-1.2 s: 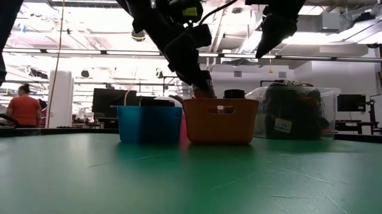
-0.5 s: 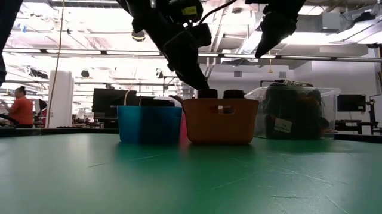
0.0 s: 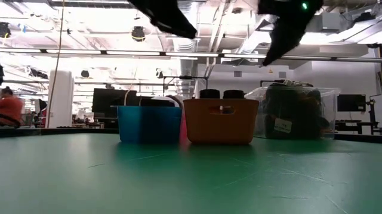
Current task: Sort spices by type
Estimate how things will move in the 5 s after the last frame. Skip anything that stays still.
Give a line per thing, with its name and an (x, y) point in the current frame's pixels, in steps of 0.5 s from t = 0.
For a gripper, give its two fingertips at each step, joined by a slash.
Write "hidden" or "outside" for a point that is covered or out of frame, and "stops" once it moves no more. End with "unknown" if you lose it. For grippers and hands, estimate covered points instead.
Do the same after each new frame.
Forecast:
robot's left gripper: (196, 40)/(196, 36) (151, 42)/(150, 35) (125, 42)/(122, 37) (110, 48)/(105, 42) (103, 40)/(91, 31) (108, 17)/(97, 2) (99, 16)/(83, 1) (76, 26)/(50, 13) (69, 33)/(40, 22) (58, 40)/(24, 28) (49, 58)/(10, 45)
robot's right gripper: (263, 65)/(266, 58) (271, 63)/(270, 65) (289, 54)/(286, 64) (303, 43)/(298, 57) (300, 48)/(294, 63) stops

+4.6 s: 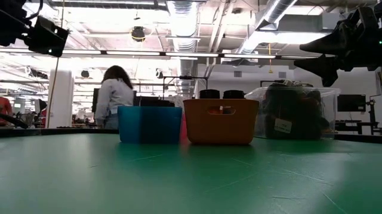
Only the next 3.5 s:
robot's left gripper: (56, 40)/(20, 27) (46, 62)/(6, 51) (15, 63)/outside outside outside outside stops

